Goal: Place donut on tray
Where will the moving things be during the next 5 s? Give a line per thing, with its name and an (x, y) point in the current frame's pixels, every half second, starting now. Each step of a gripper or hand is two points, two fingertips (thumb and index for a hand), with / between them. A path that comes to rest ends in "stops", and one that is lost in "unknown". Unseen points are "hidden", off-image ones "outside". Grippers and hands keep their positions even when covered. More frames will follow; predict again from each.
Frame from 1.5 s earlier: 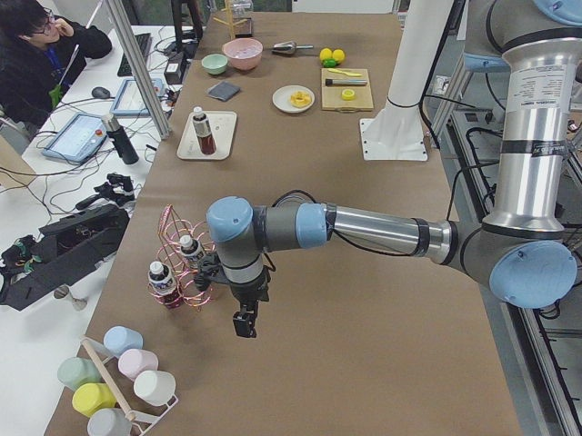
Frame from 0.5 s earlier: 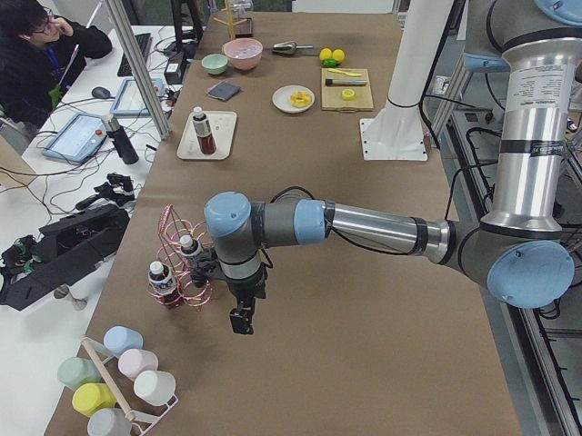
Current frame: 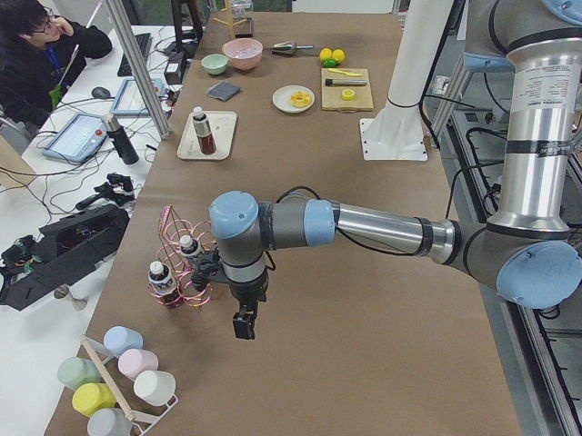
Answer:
left gripper (near arm): (242, 339)/(252, 339) (244, 341)/(255, 341) (246, 343)/(257, 343) (248, 344)/(258, 345) (248, 345)/(259, 345) (248, 345)/(259, 346) stops
right gripper (far arm): outside outside outside outside outside (289, 15)/(288, 13) (291, 34)/(290, 31) (293, 54)/(293, 51) (295, 71)/(294, 67) (296, 82)/(295, 78) (296, 87)/(295, 83)

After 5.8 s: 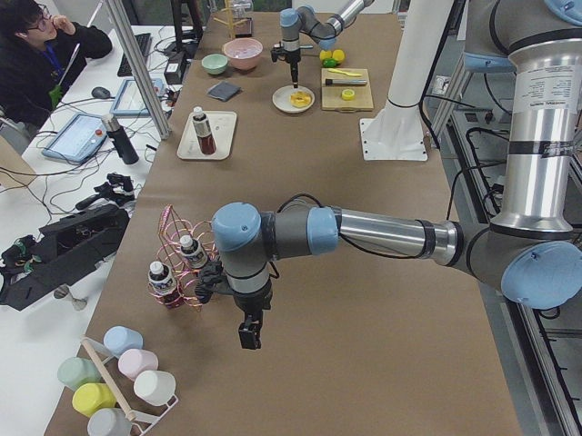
white round plate: (294, 99) (294, 99) (294, 100) (294, 101) (283, 100) (269, 98) (254, 98) (240, 102) (226, 107) (220, 112) (217, 117)
yellow donut: (300, 99) (300, 99) (300, 100) (301, 101) (290, 100) (276, 99) (262, 99) (247, 104) (233, 109) (227, 114) (224, 119)
left gripper (near arm): (247, 348)/(258, 349) (246, 348)/(257, 349) (247, 348)/(258, 349) (247, 349)/(258, 349) (246, 348)/(256, 348) (243, 348)/(254, 348) (241, 347)/(252, 347) (238, 345)/(249, 345) (236, 342)/(247, 342) (231, 340)/(243, 340) (226, 338)/(238, 339)
right gripper (far arm): (296, 89)/(295, 85) (292, 91)/(291, 88) (293, 90)/(292, 87) (294, 88)/(293, 86) (284, 87)/(284, 85) (271, 86)/(270, 84) (258, 85)/(257, 83) (245, 90)/(244, 88) (231, 95)/(230, 93) (225, 99)/(224, 97) (223, 104)/(222, 102)
human hand on the right: (55, 26)/(53, 18) (59, 17)/(59, 6) (60, 19)/(60, 9) (62, 23)/(62, 13) (59, 34)/(59, 27) (56, 48)/(55, 44) (54, 61)/(51, 60) (59, 64)/(55, 66) (64, 68)/(60, 72) (64, 71)/(59, 76) (61, 73)/(57, 78)

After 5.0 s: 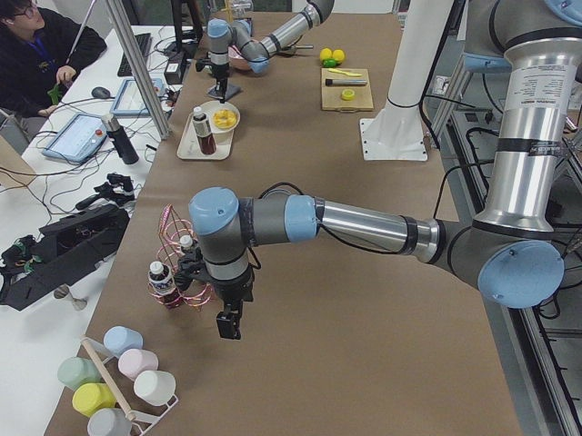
right gripper (far arm): (223, 104)/(222, 102) (219, 104)/(218, 102) (216, 104)/(215, 102) (215, 104)/(214, 102) (213, 105)/(213, 102) (217, 97)/(217, 94) (229, 79)/(229, 75) (241, 60)/(242, 56) (253, 44)/(254, 40) (266, 30)/(266, 26) (278, 16)/(278, 13)
human hand on the left: (53, 106)/(57, 108) (53, 107)/(57, 109) (53, 107)/(57, 109) (53, 106)/(58, 108) (53, 104)/(59, 106) (53, 104)/(59, 106) (53, 105)/(58, 107) (52, 106)/(57, 108) (54, 100)/(59, 103) (58, 87)/(64, 92) (63, 74)/(69, 81)
human hand on the right: (61, 73)/(57, 78) (62, 72)/(58, 78) (62, 70)/(58, 75) (53, 53)/(48, 52) (44, 35)/(38, 29) (39, 25)/(33, 15) stops

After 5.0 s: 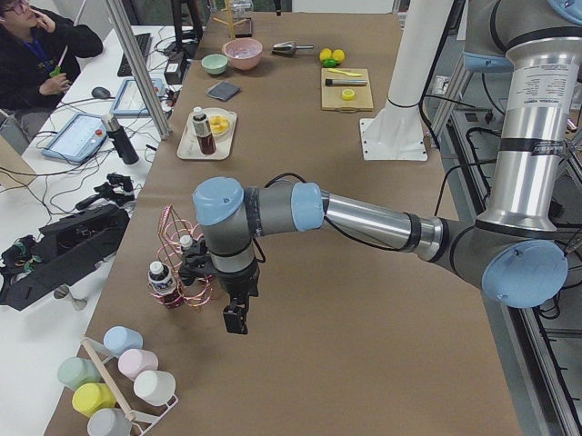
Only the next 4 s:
metal rod with green handle: (70, 38) (61, 35) (52, 32) (46, 36) (49, 38) (56, 40) stops
left gripper (near arm): (234, 333)/(246, 334) (235, 335)/(247, 336) (238, 337)/(250, 338) (251, 346)/(263, 346) (250, 346)/(262, 346) (246, 343)/(257, 343) (243, 340)/(254, 340) (243, 337)/(254, 337) (243, 334)/(254, 333)
human hand on the left: (63, 74)/(69, 81) (57, 72)/(64, 77) (52, 69)/(60, 74) (50, 74)/(57, 77) (50, 78)/(58, 81) (52, 82)/(59, 85) (53, 85)/(60, 87) (53, 82)/(60, 85) (53, 80)/(61, 83)
human hand on the right: (39, 22)/(32, 11) (55, 27)/(50, 17) (67, 30)/(65, 21) (59, 14)/(55, 6) (52, 14)/(47, 6) (45, 19)/(39, 10) (41, 21)/(35, 12) (43, 20)/(37, 12) (45, 18)/(39, 11)

